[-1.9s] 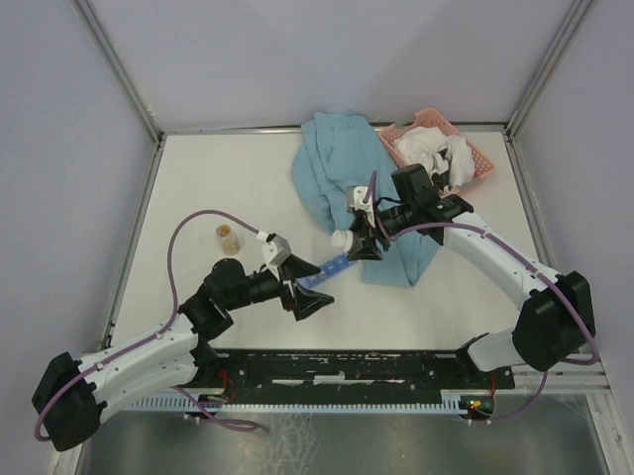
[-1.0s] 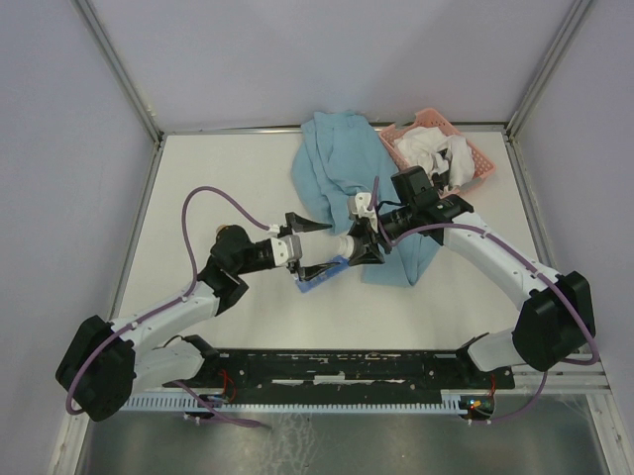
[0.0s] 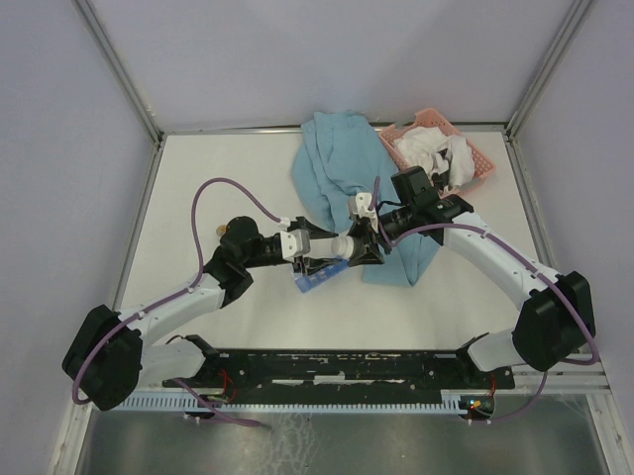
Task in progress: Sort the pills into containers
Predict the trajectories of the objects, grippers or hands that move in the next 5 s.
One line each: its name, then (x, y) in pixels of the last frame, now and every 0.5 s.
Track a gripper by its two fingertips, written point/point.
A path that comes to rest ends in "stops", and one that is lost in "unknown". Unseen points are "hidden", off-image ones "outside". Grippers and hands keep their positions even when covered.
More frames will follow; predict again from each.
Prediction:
white bottle cap: (338, 246) (338, 247) (339, 243) (338, 239) (336, 238) (320, 232) (299, 244) hidden hidden hidden hidden
robot's left gripper: (339, 236)/(342, 260) (340, 240)/(342, 257) (339, 239)/(346, 251) (333, 237)/(342, 239) (329, 237)/(338, 236) (318, 231)/(327, 229) (282, 248)/(293, 246) (252, 250)/(263, 245) (250, 252)/(262, 247) (250, 245)/(262, 241) (248, 244)/(264, 239)

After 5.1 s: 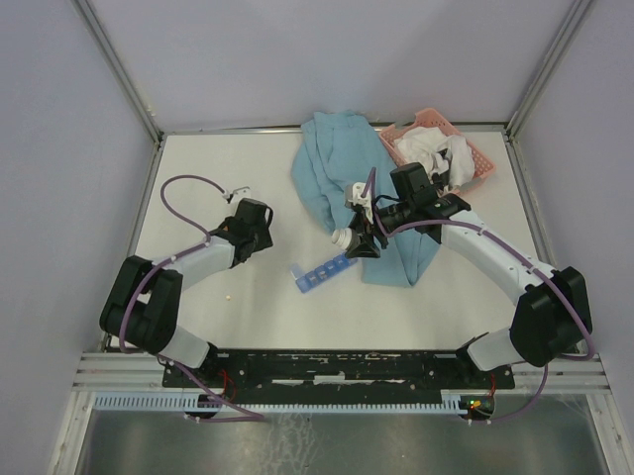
white pill bottle: (354, 241) (364, 215) (425, 120) (436, 143) (373, 211) (347, 260) (327, 273) (325, 275) (323, 274) hidden hidden
robot's left gripper: (248, 242)/(264, 238) (270, 221)/(290, 219) (273, 216)/(291, 218) (276, 216)/(293, 222) (271, 234)/(289, 236) (255, 229)/(277, 228) (236, 238)/(265, 238) (225, 238)/(255, 237) stops
robot's right gripper: (346, 254)/(345, 235) (350, 226)/(354, 209) (406, 117)/(407, 95) (420, 149)/(420, 122) (352, 242)/(351, 219) (339, 284)/(332, 266) (329, 288)/(321, 270) stops

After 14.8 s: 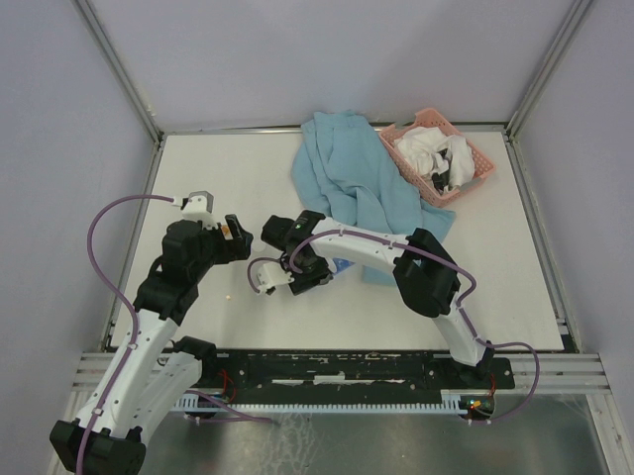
white pill bottle: hidden hidden hidden hidden hidden hidden hidden (333, 259) (332, 237) (350, 216) (353, 219)
robot's left gripper: (220, 237)/(249, 235) (219, 237)/(249, 235) (220, 237)/(249, 235) (220, 237)/(249, 235) (219, 237)/(249, 235) (219, 237)/(249, 234) (217, 236)/(247, 233) (219, 236)/(248, 233) (246, 239)/(267, 234) (253, 237)/(272, 230) (259, 233)/(281, 233)
robot's right gripper: (325, 281)/(316, 265) (326, 281)/(317, 265) (327, 281)/(318, 265) (326, 281)/(317, 264) (326, 281)/(317, 264) (326, 281)/(317, 265) (327, 283)/(319, 267) (330, 283)/(323, 265) (324, 268)/(321, 250) (335, 224)/(335, 204) (339, 231)/(338, 211)

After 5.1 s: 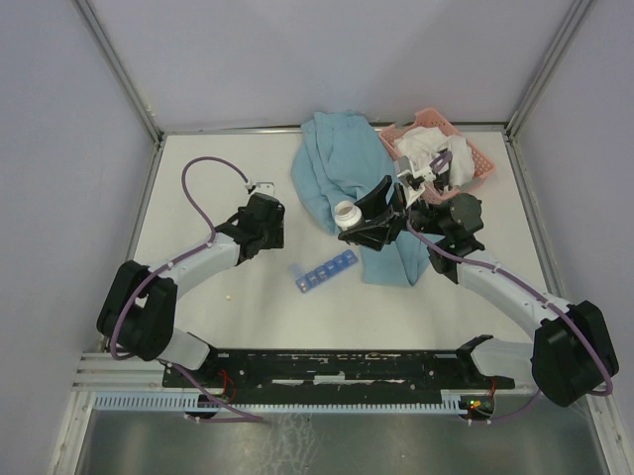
white pill bottle: (353, 221) (351, 222) (351, 222) (351, 222) (351, 223) (351, 230) (354, 236) (357, 242) (357, 242) (356, 243) (356, 249)
white bottle cap: hidden hidden hidden hidden hidden hidden (313, 239) (326, 243) (329, 242) stops
robot's left gripper: (254, 236)/(276, 237) (250, 241)/(271, 241) (249, 245)/(268, 244) (251, 247)/(267, 246) (259, 244)/(271, 243) (292, 238)/(301, 238) (313, 241)/(317, 243) (325, 243)/(328, 245) (328, 243)/(332, 245) stops
robot's right gripper: (338, 232)/(338, 212) (337, 234)/(336, 215) (337, 235)/(336, 216) (337, 235)/(336, 216) (337, 236)/(336, 217) (338, 244)/(336, 225) (345, 253)/(342, 232) (348, 258)/(345, 237) (348, 257)/(346, 236) (346, 259)/(344, 238) (344, 264)/(342, 242)

